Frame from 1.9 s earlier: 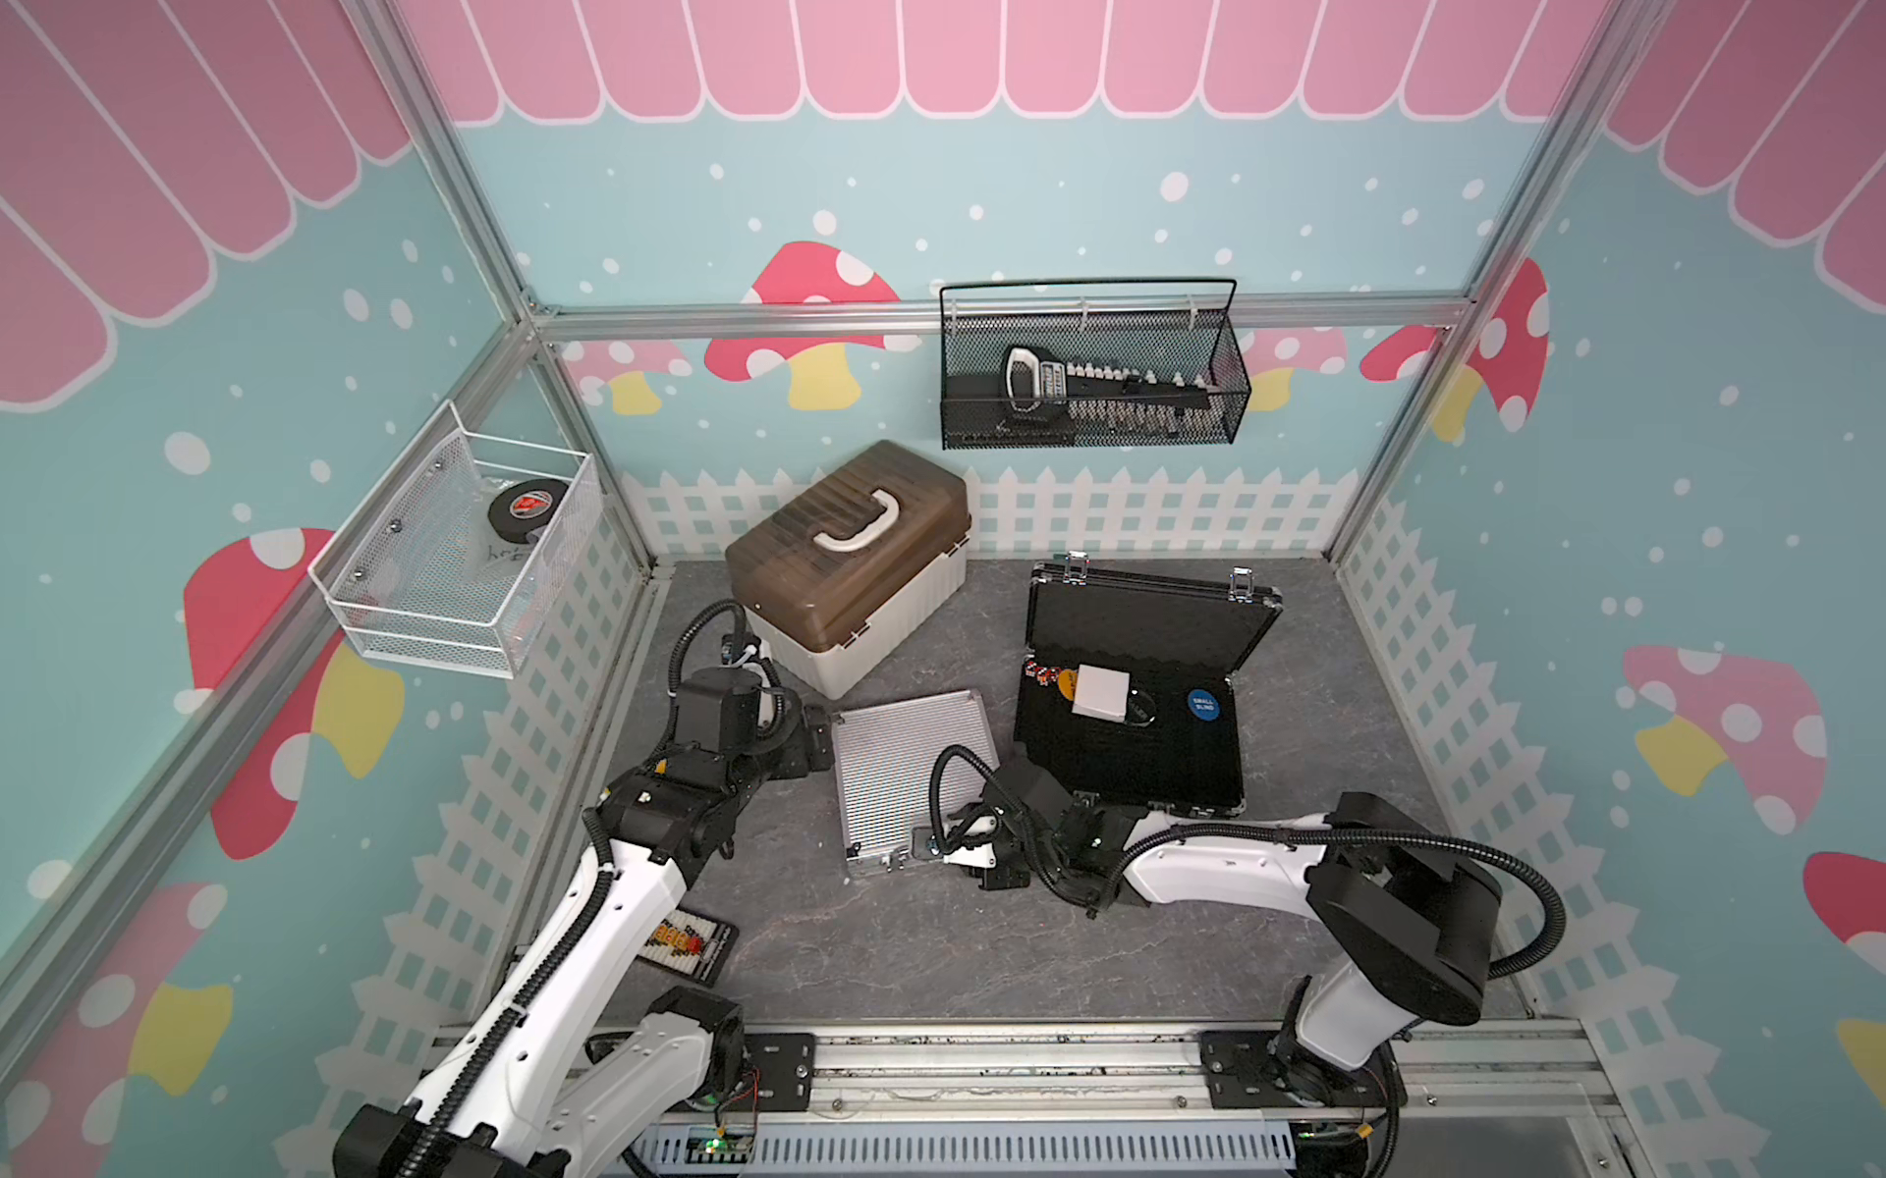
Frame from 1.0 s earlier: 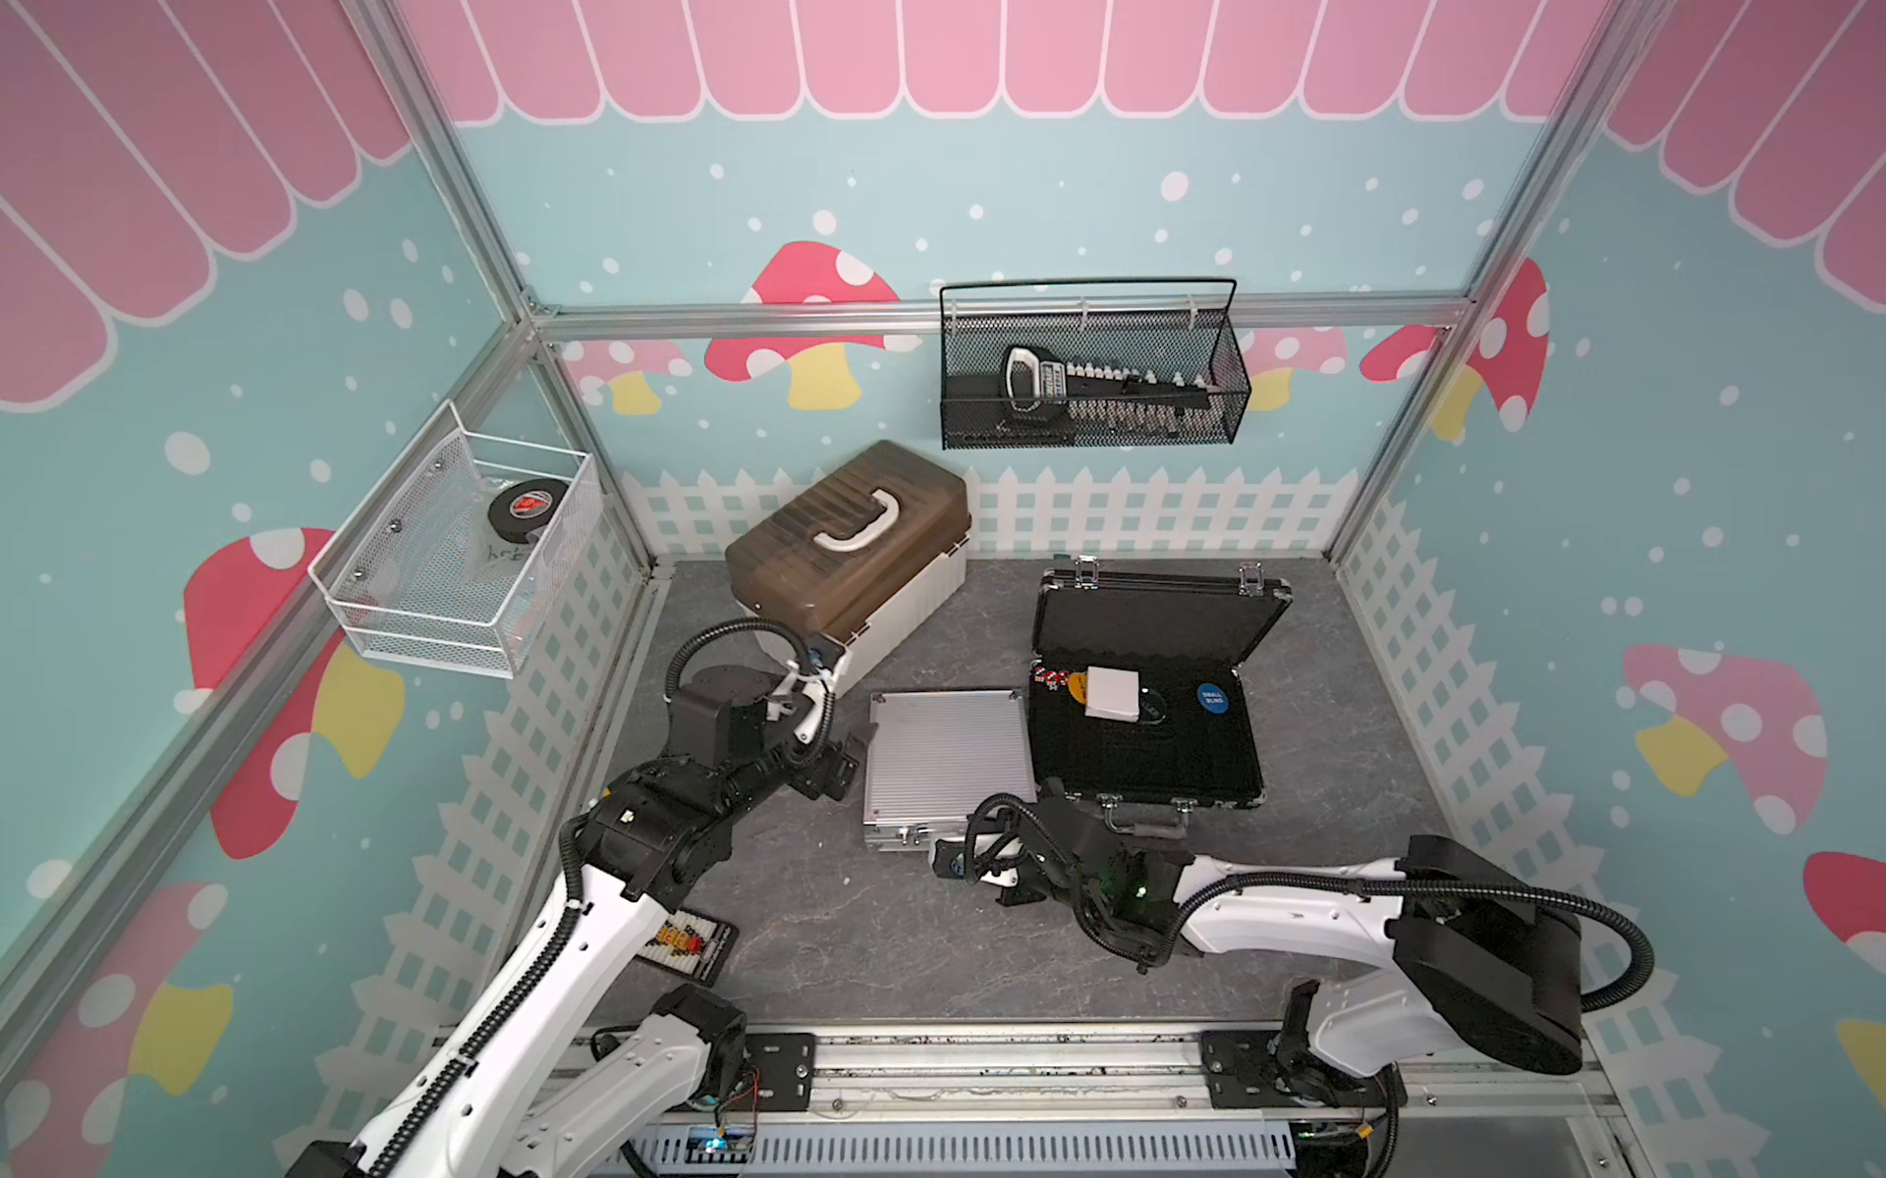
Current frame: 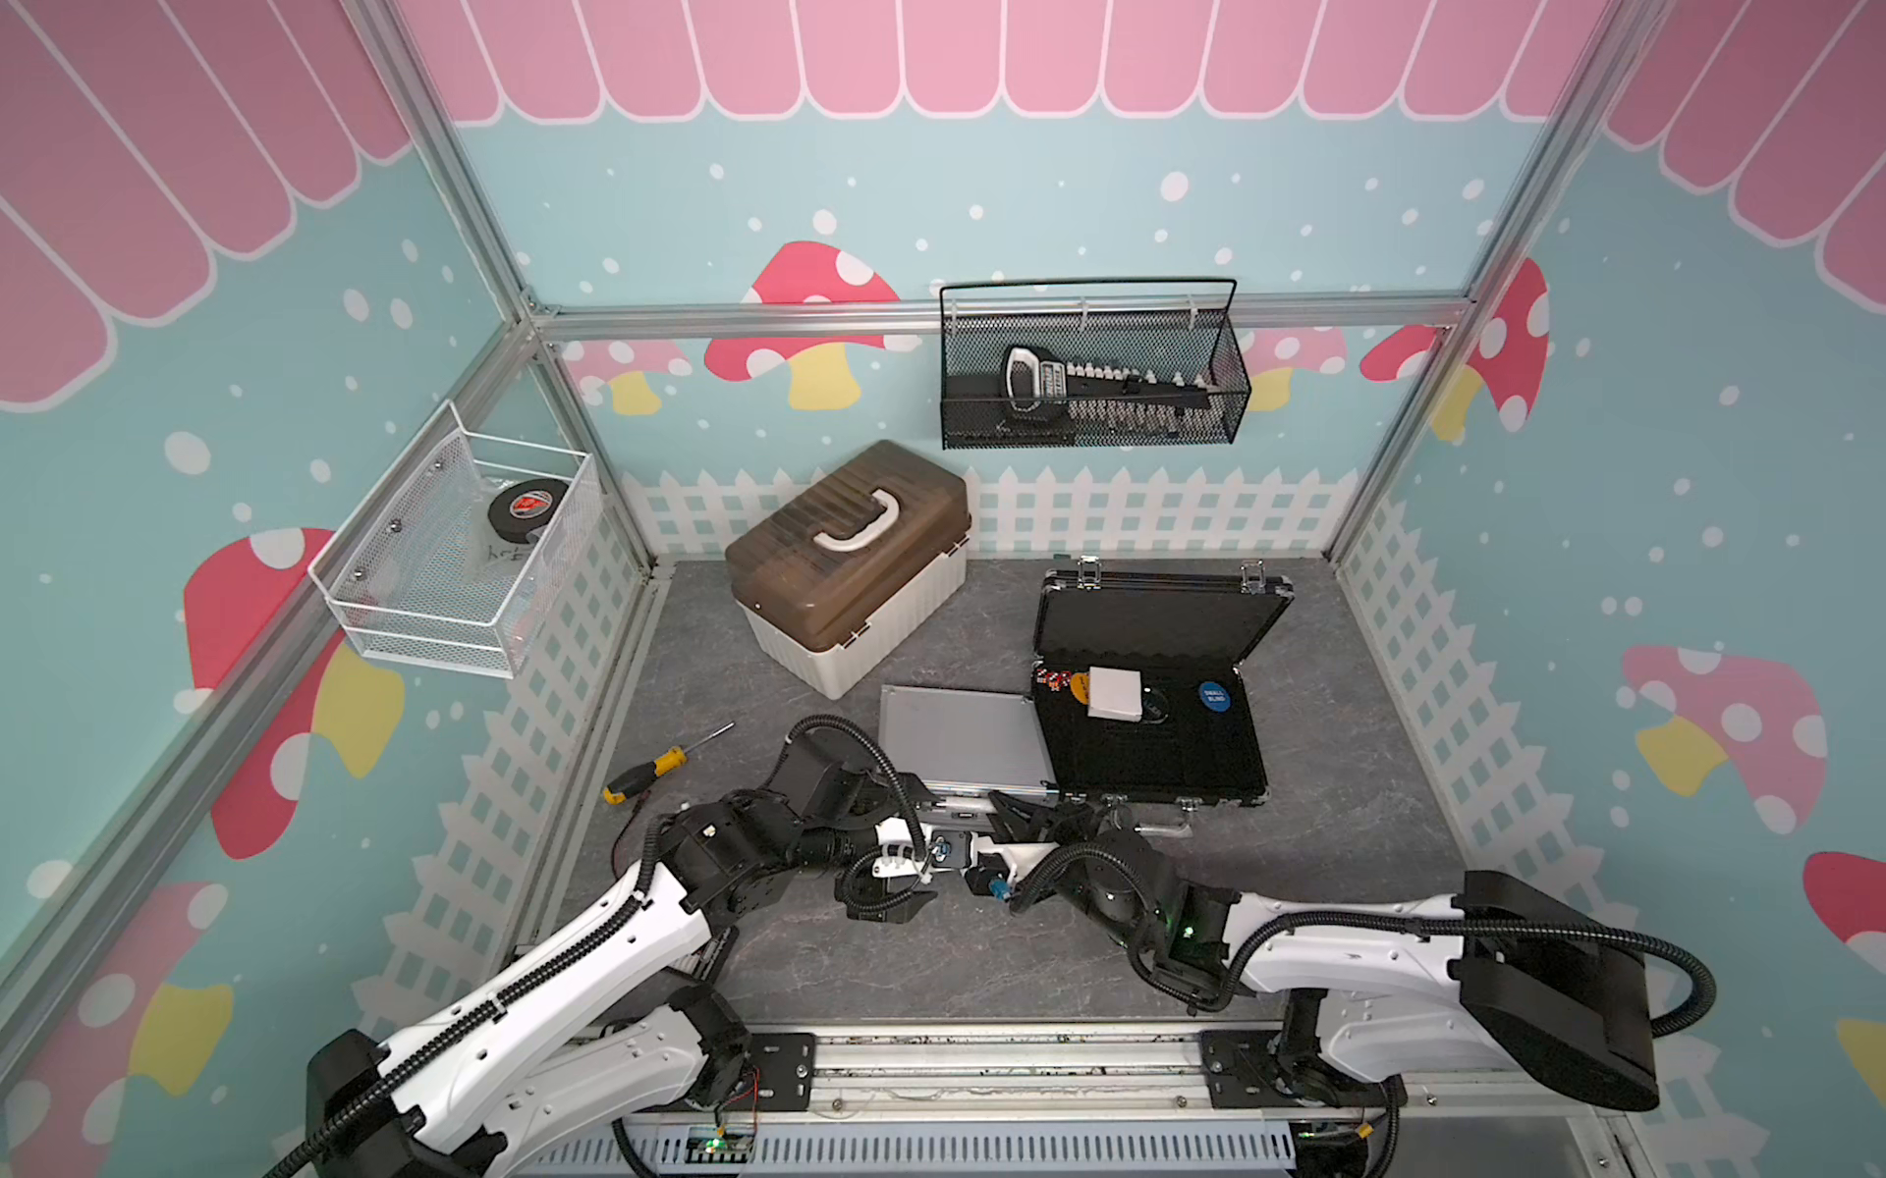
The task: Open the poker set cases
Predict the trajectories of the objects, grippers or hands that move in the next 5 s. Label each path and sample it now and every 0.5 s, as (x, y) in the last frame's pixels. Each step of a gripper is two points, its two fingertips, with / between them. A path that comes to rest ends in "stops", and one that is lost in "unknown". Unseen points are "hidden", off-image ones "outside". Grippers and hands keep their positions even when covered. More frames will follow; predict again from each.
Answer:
robot's left gripper: (935, 804)/(931, 892) (962, 791)/(957, 875) (963, 787)/(959, 871) (963, 784)/(962, 861) (966, 804)/(963, 868) (961, 811)/(959, 875) (949, 778)/(955, 846) (952, 785)/(957, 850) (953, 802)/(955, 861) (949, 816)/(950, 873) (934, 800)/(937, 890)

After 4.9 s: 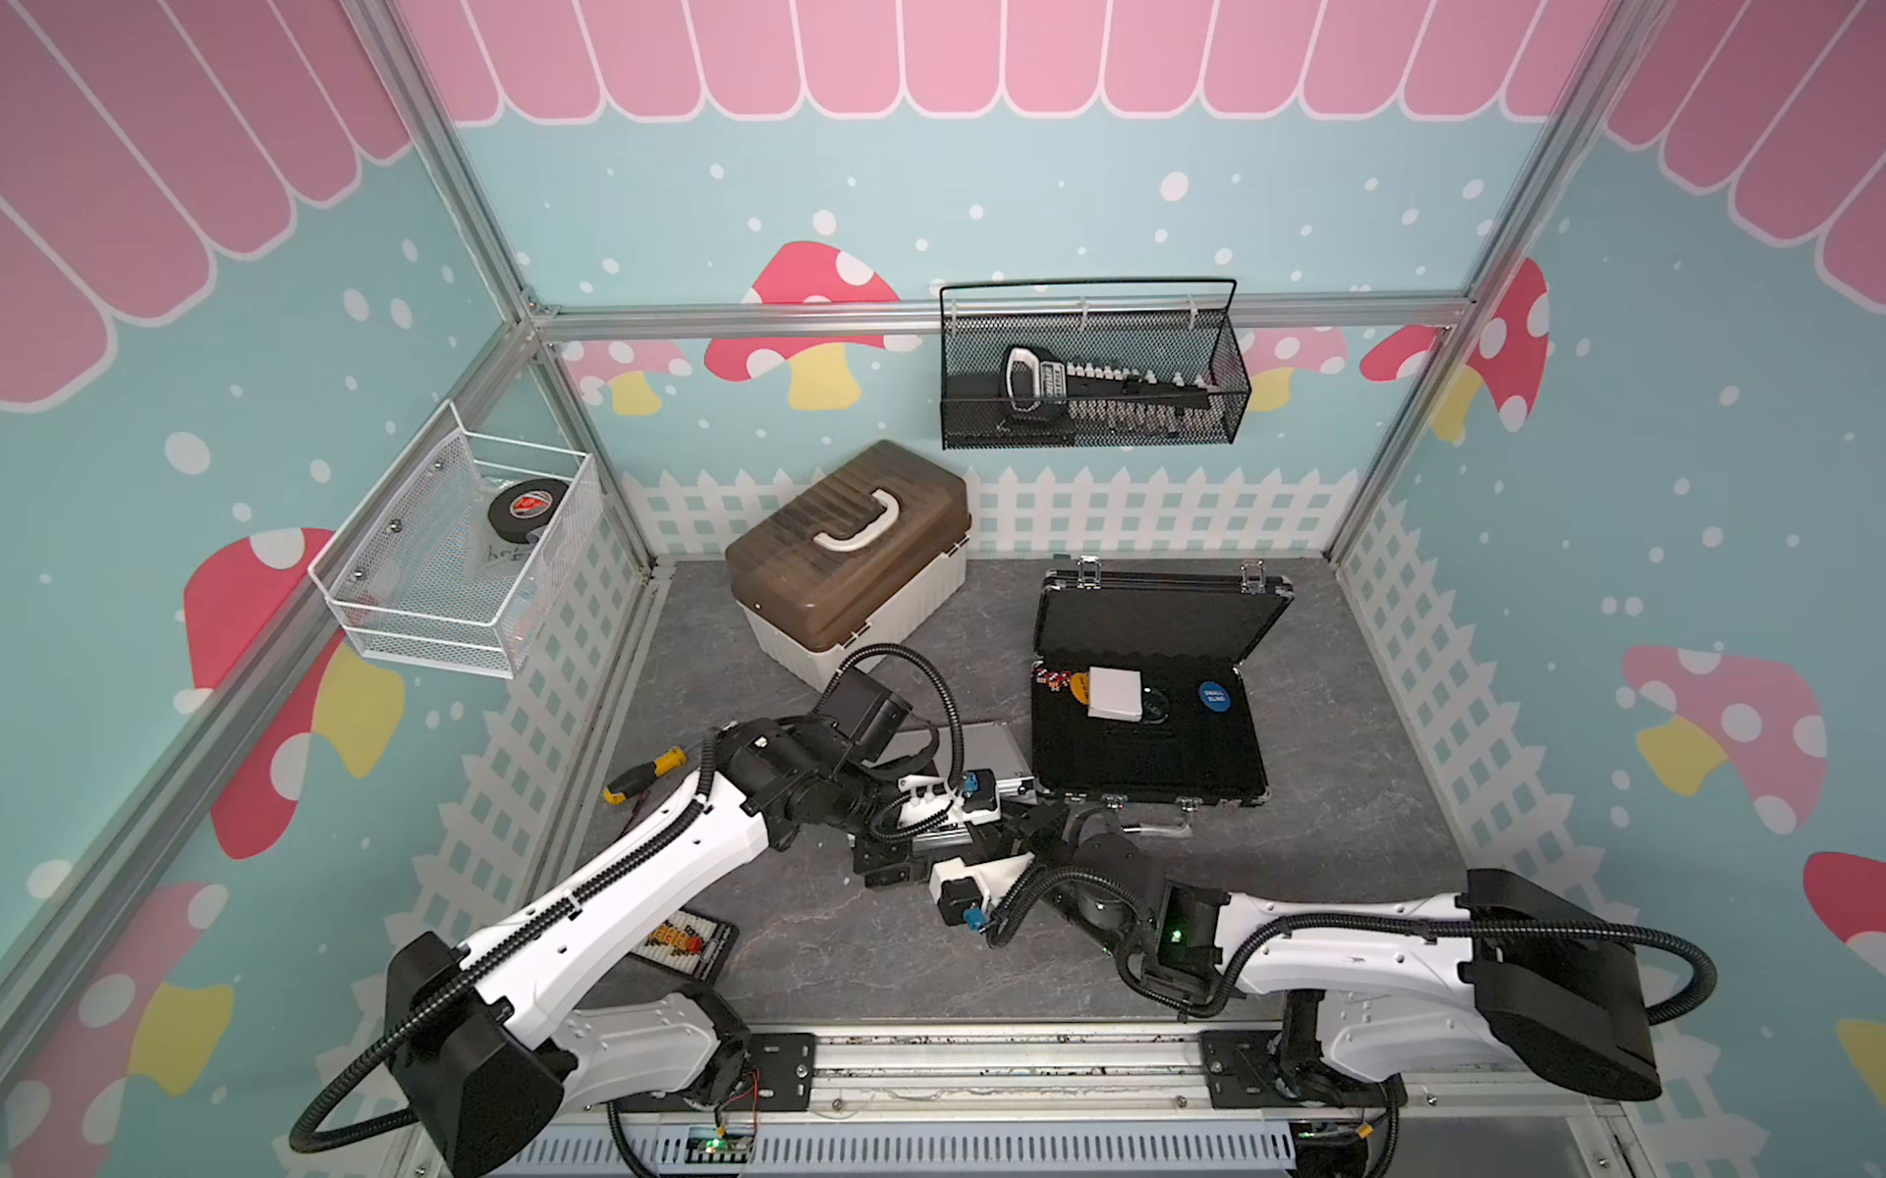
robot's left gripper: (946, 811)/(946, 881) (893, 731)/(925, 819) (801, 677)/(874, 708) (775, 685)/(852, 693) (774, 681)/(851, 686) (787, 735)/(854, 715) (824, 794)/(879, 761) (840, 842)/(890, 803) (844, 846)/(891, 807) (846, 829)/(888, 790) (845, 775)/(884, 733)
robot's right gripper: (965, 801)/(967, 794) (969, 814)/(972, 807) (965, 879)/(965, 872) (959, 884)/(963, 866) (957, 858)/(968, 828) (950, 867)/(963, 832) (994, 905)/(1009, 870) (1010, 861)/(1034, 842) (993, 871)/(1015, 859) (1001, 855)/(1022, 841) (1010, 810)/(1030, 795)

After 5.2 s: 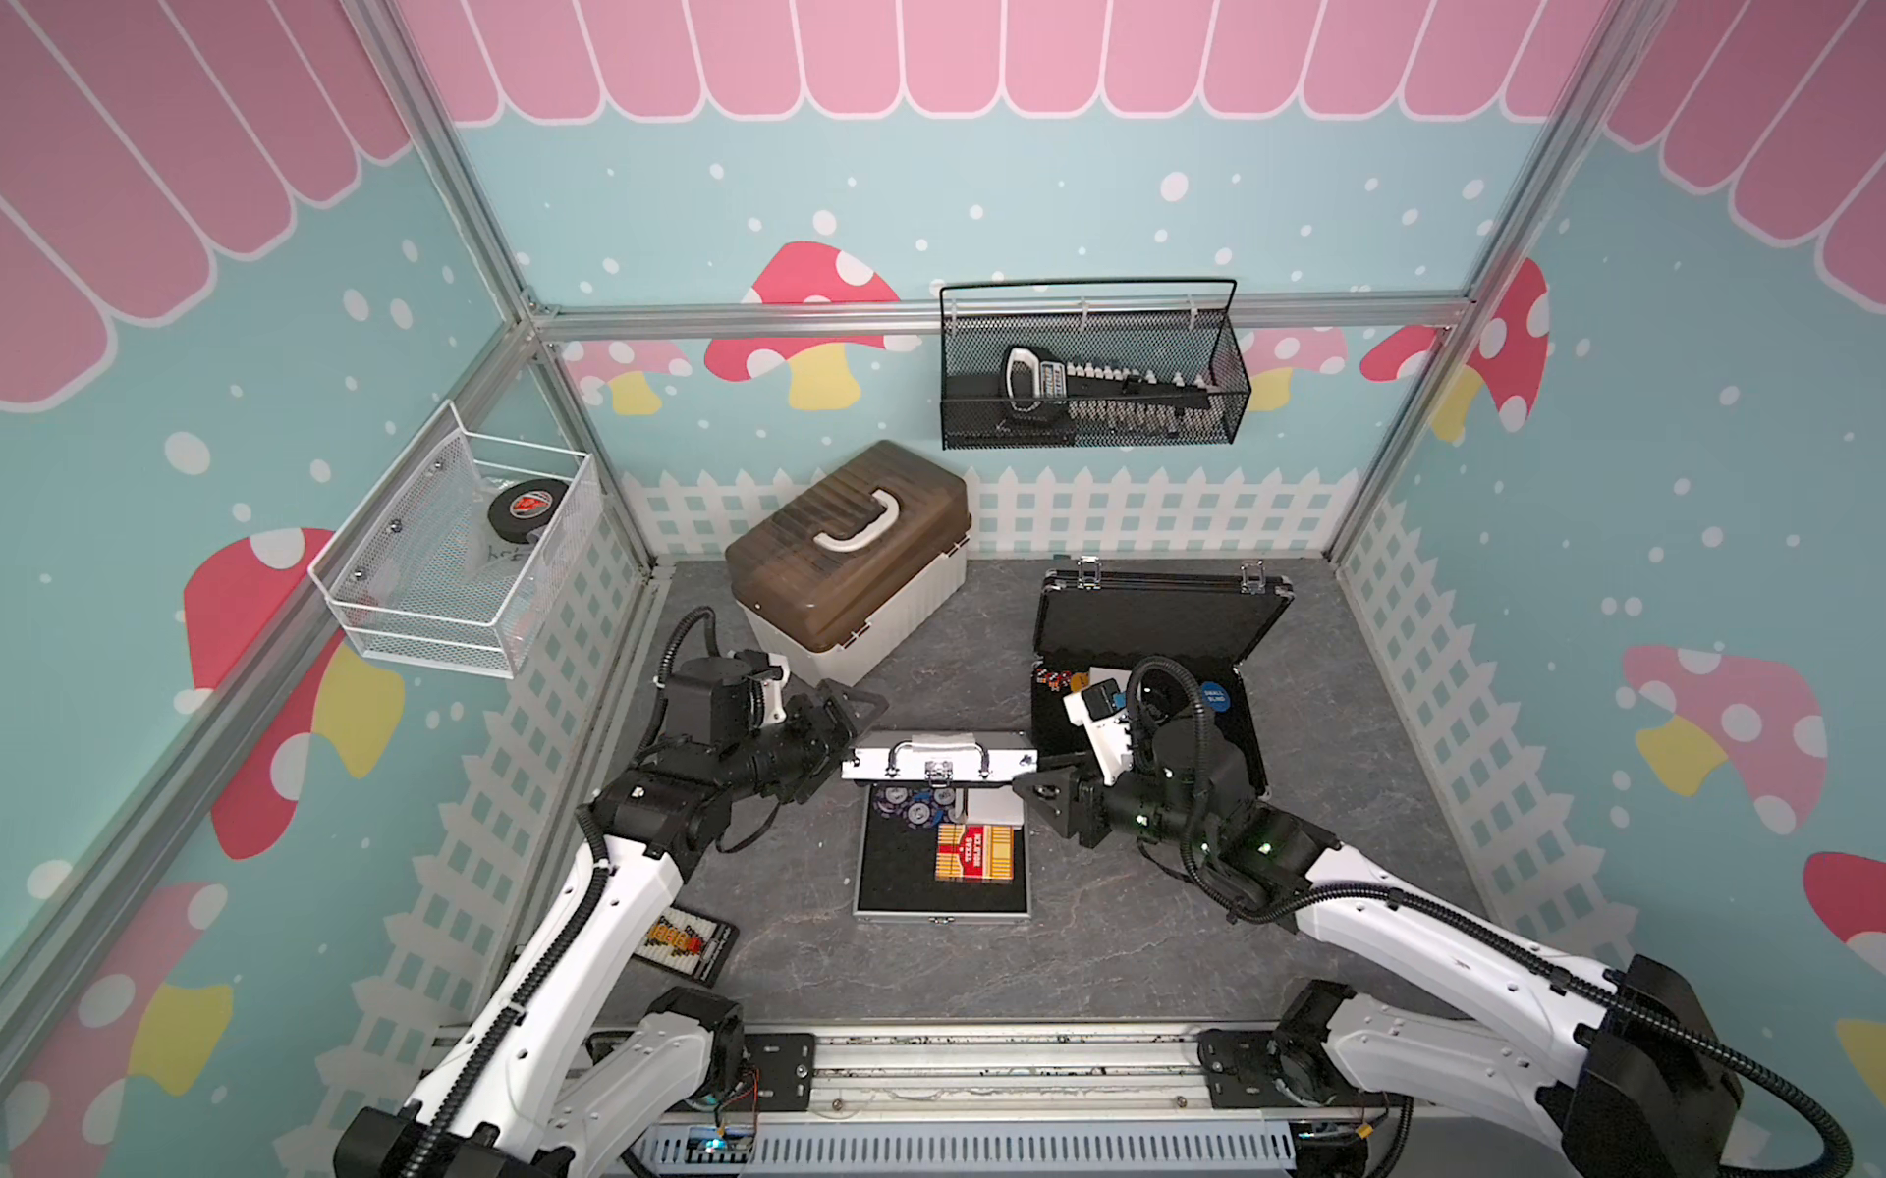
silver aluminium poker case: (943, 822) (946, 792) (946, 784) (946, 776) stops
robot's left gripper: (849, 751)/(886, 706) (858, 692)/(888, 639) (858, 674)/(884, 620) (853, 662)/(883, 611) (854, 657)/(885, 606) (841, 653)/(872, 598) (694, 616)/(753, 572) (660, 712)/(738, 685) (702, 722)/(771, 707) (724, 702)/(793, 693) (721, 705)/(791, 695)
robot's right gripper: (1013, 783)/(1034, 770) (1019, 705)/(1039, 704) (1019, 680)/(1037, 682) (1013, 670)/(1031, 672) (1011, 660)/(1031, 663) (1003, 655)/(1026, 658) (1053, 636)/(1090, 630) (1352, 613)/(1421, 631) (1275, 767)/(1328, 779) (1251, 729)/(1327, 745) (1226, 703)/(1300, 707)

